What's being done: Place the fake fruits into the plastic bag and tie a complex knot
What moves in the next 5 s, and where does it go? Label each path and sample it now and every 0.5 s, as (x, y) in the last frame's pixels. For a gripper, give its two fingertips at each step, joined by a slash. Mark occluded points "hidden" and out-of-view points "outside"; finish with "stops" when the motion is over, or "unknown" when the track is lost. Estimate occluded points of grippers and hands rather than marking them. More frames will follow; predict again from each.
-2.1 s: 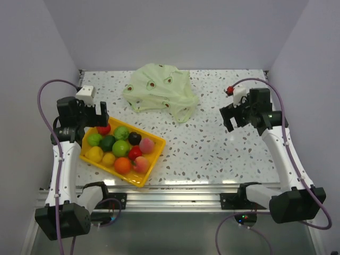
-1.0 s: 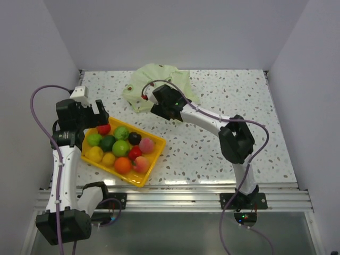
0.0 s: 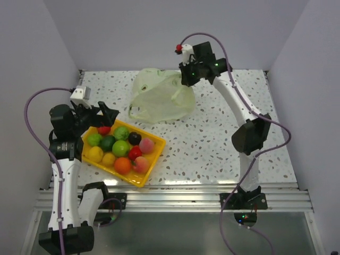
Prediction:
pale green plastic bag: (161, 96) (166, 94) (171, 95) (169, 96) (170, 99) (170, 101) (174, 97) (181, 106) (186, 120) stops
robot's left gripper: (100, 108)/(118, 110) (104, 104)/(121, 107) (118, 112)/(131, 112) (138, 117)/(148, 115) (149, 109)/(149, 109) (142, 114)/(152, 108) (149, 105)/(149, 105) (150, 109)/(150, 109) (158, 115)/(158, 115) (159, 118)/(159, 118) (158, 115)/(159, 115)
robot's right gripper: (182, 83)/(182, 83) (189, 86)/(189, 86) (188, 88)/(188, 88) (188, 88)/(188, 88) (187, 98)/(187, 98) (188, 98)/(188, 98) (193, 101)/(193, 101) (212, 126)/(212, 126) (211, 125)/(224, 124) (202, 123)/(214, 118) (207, 121)/(207, 121)

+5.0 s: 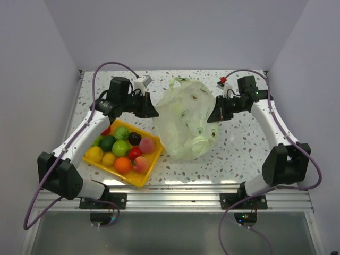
pale green plastic bag: (185, 120) (184, 125) (187, 126) (189, 125) (189, 125) (189, 125) (189, 126) (188, 127) stops
bumpy green fruit: (121, 133) (121, 133) (121, 133) hidden hidden hidden (140, 115) (175, 112) (186, 118) (183, 122) (183, 124)
robot's left gripper: (158, 114)/(159, 114) (140, 110)/(154, 115) (124, 126)/(136, 140) (118, 128)/(130, 138) (117, 127)/(128, 136) (117, 128)/(128, 136) (129, 100)/(140, 111) (183, 109)/(186, 124) (185, 105)/(193, 119) (143, 91)/(155, 105) (125, 125)/(136, 134)
robot's right gripper: (207, 122)/(207, 122) (206, 132)/(206, 132) (207, 129)/(207, 129) (208, 129)/(208, 129) (208, 130)/(208, 130) (208, 130)/(208, 130) (207, 131)/(207, 131) (205, 130)/(205, 130) stops

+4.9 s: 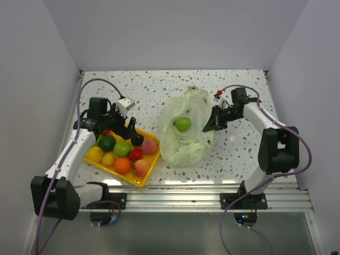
dark purple plum: (137, 140) (137, 140) (134, 138) (158, 120) (175, 125) (184, 132) stops
pink peach: (149, 147) (149, 147) (149, 147) (149, 147) (149, 147) (149, 147) (149, 147) (150, 147) (147, 141) (157, 128) (185, 121)
robot's left gripper: (125, 123)/(137, 133) (128, 131)/(139, 140) (131, 135)/(139, 141) (153, 110)/(159, 124) (184, 119)/(189, 133) (160, 107)/(167, 125) (137, 133)/(145, 148) (144, 138)/(150, 153) (145, 137)/(150, 150) (149, 114)/(155, 130) (187, 115)/(191, 131)

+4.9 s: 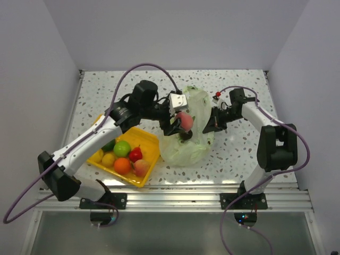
pink peach: (184, 121) (188, 122) (193, 122) (194, 125) stops
round red fruit: hidden hidden (104, 128) (104, 128) (104, 128) (104, 128) hidden (120, 101) (175, 121) (175, 137) (174, 141)
robot's left gripper: (182, 113)/(185, 130) (185, 108)/(193, 122) (183, 100)/(192, 119) (111, 104)/(128, 114) (95, 123)/(110, 128) (98, 128)/(112, 132) (102, 128)/(112, 131) (112, 103)/(121, 109) (174, 118)/(177, 128) (176, 116)/(183, 131) (127, 121)/(135, 138)

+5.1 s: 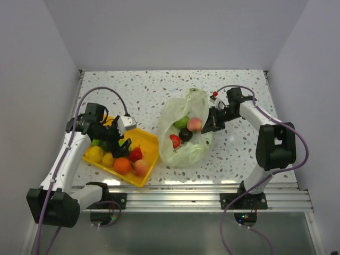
orange: (122, 166) (122, 164) (126, 153) (154, 124) (190, 129) (178, 127) (171, 129) stops
small yellow fruit: (109, 159) (109, 159) (108, 159) (109, 159) (109, 159) (109, 159) (109, 159) (109, 159) (110, 158) (110, 157) (124, 152)
green apple: (122, 149) (124, 147) hidden (131, 141) stops
robot's left gripper: (124, 138)/(130, 154) (118, 153)/(123, 168) (120, 150)/(125, 163) (151, 115)/(155, 132) (191, 124)/(193, 140) (180, 114)/(187, 130) (124, 108)/(137, 123) (96, 148)/(109, 157) (103, 147)/(114, 156) (101, 155)/(111, 165) (106, 144)/(113, 152)

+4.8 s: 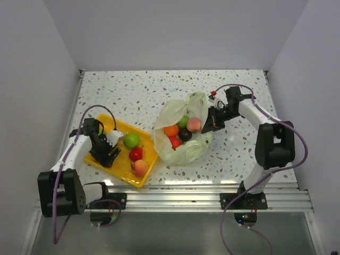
yellow plastic tray: (121, 150) (121, 150) (121, 150) (121, 150) (121, 150) (121, 150) (121, 150) (109, 143) (96, 135) (84, 129) (78, 127)
small yellow fruit: (110, 156) (141, 147) (172, 139) (187, 136) (183, 138) stops
green apple: (131, 140) (131, 140) (131, 140) (131, 140) (131, 140) (131, 140) (131, 140) (115, 127) (99, 112) (81, 101) (69, 106)
robot's left gripper: (102, 157)/(111, 166) (129, 108)/(135, 118) (182, 128)/(185, 139) (177, 119)/(184, 135) (118, 112)/(125, 128) (111, 154)/(109, 172) (117, 162)/(113, 177) (113, 166)/(112, 170) (109, 145)/(111, 147) (108, 125)/(110, 125) (104, 119)/(106, 119)

